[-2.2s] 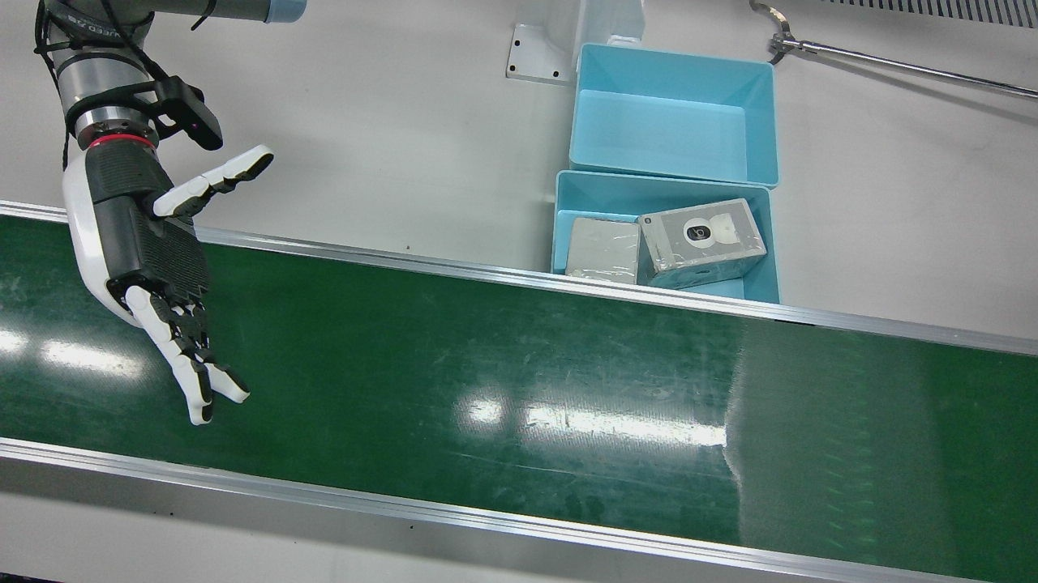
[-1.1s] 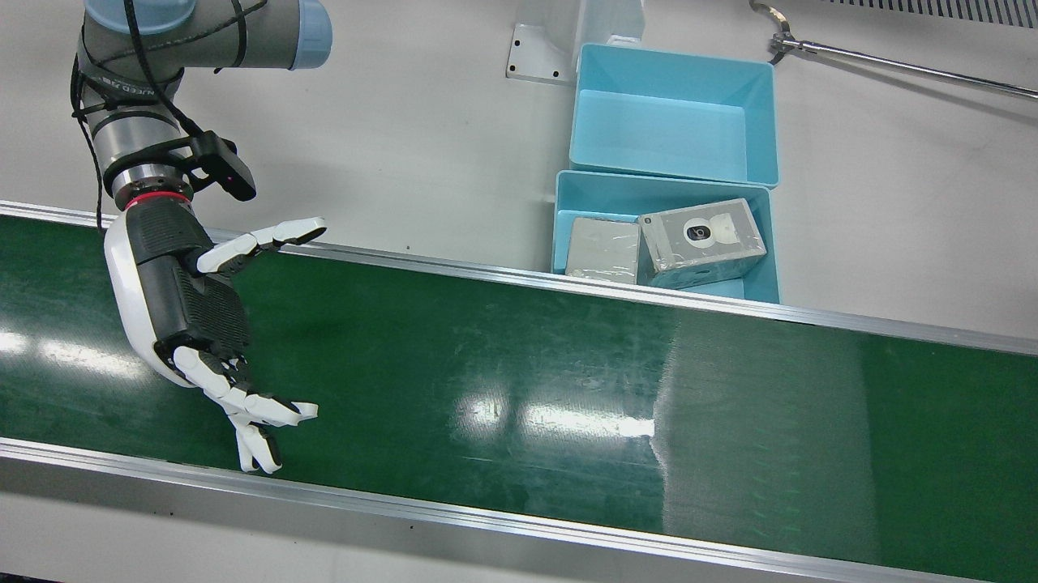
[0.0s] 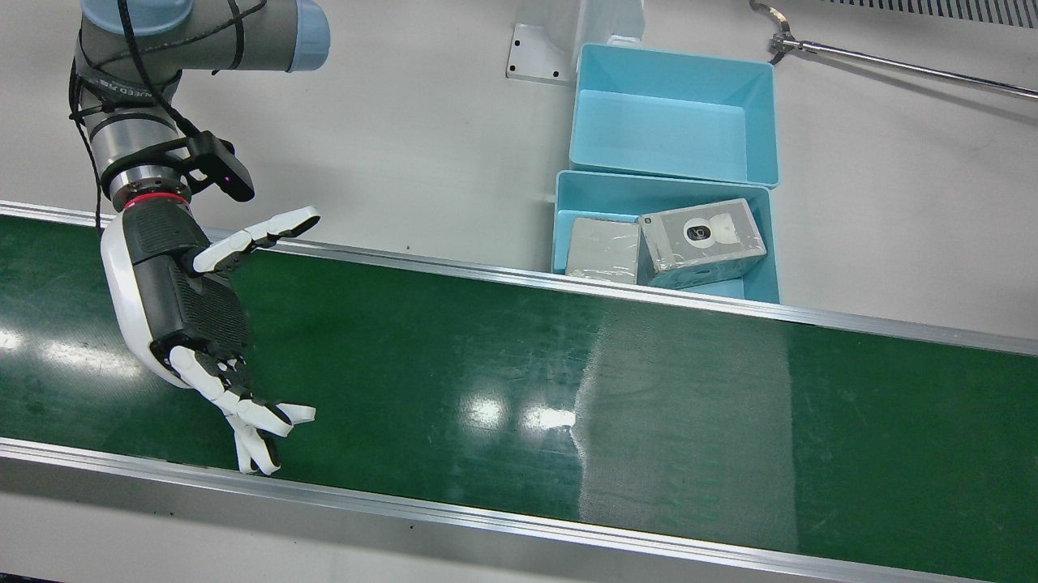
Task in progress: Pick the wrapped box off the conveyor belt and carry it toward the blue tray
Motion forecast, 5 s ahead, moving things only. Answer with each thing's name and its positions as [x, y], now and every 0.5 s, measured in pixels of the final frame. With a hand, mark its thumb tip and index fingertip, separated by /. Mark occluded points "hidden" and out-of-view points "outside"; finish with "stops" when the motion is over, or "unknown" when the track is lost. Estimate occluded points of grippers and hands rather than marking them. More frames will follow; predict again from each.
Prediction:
plastic-wrapped white box: hidden hidden hidden hidden [1032, 460] [1019, 453] [1005, 445] [988, 437] [960, 430] [935, 423] [910, 417]
white and black five-fingered robot hand: [316, 215]/[289, 431] [316, 209]/[290, 423] [316, 202]/[291, 415] [319, 195]/[296, 407] [344, 184]/[327, 398] [354, 178]/[335, 399] [362, 173]/[339, 401] [371, 170]/[345, 403] [379, 177]/[355, 404] [376, 182]/[352, 405] [373, 188]/[349, 406]

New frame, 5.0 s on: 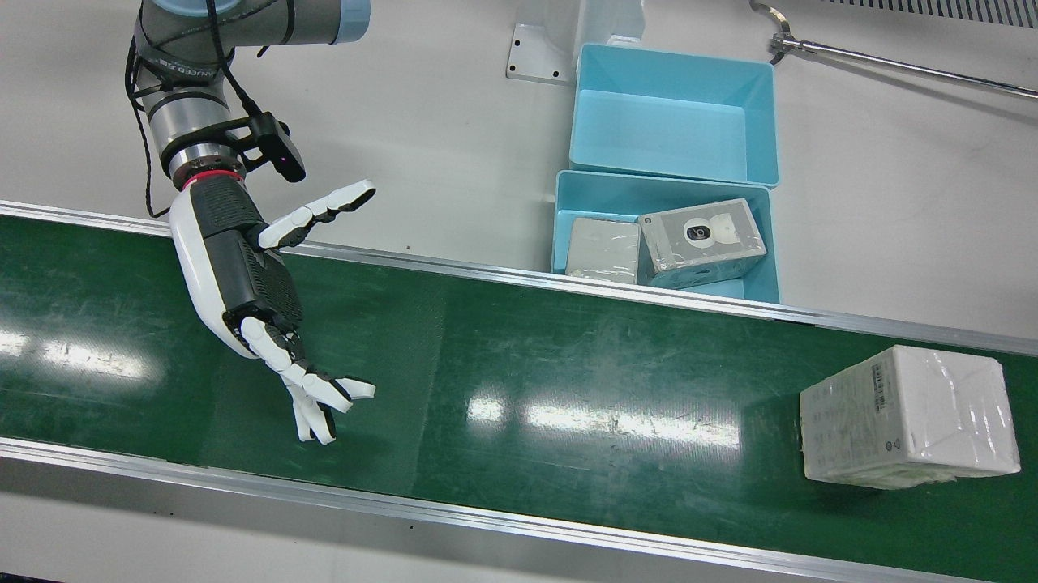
plastic-wrapped white box: [908, 416] [867, 411] [825, 405] [783, 399] [739, 393] [697, 387] [657, 382] [616, 376] [572, 370] [528, 364] [484, 358]
white and black five-fingered robot hand: [373, 188]/[349, 406] [377, 198]/[354, 413] [381, 208]/[359, 419] [386, 220]/[363, 424] [395, 242]/[361, 424] [406, 255]/[367, 427] [418, 256]/[381, 431] [430, 257]/[394, 436] stops

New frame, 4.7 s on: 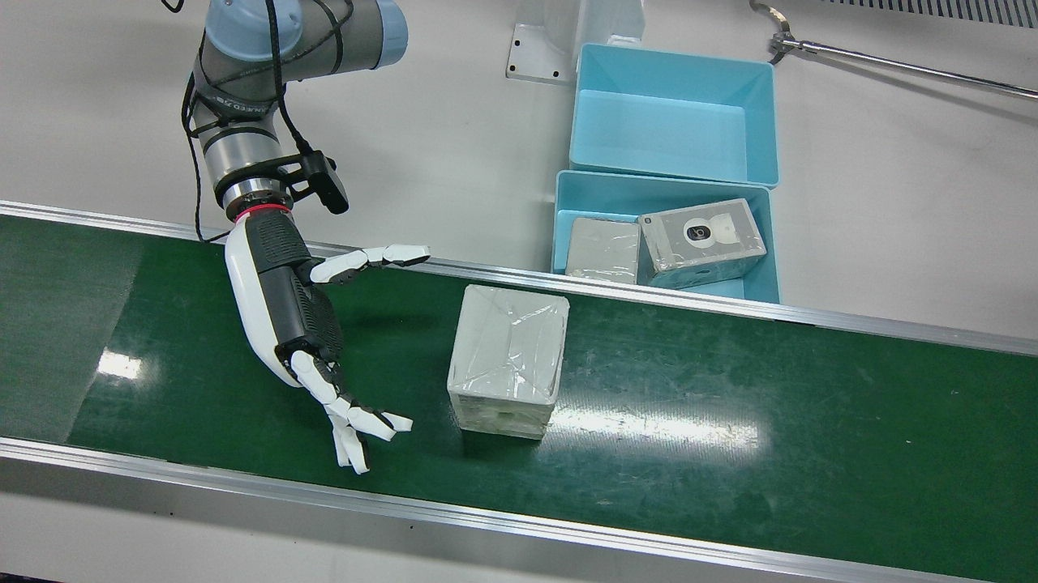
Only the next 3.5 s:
plastic-wrapped white box: [508, 361] [464, 356] [447, 299] [438, 226] [452, 171] [520, 159] [589, 146] [628, 139]
white and black five-fingered robot hand: [428, 254]/[391, 434] [443, 259]/[405, 434] [440, 207]/[414, 389] [432, 138]/[420, 331] [448, 88]/[447, 282] [521, 82]/[520, 258] [594, 77]/[592, 233] [636, 75]/[634, 219]

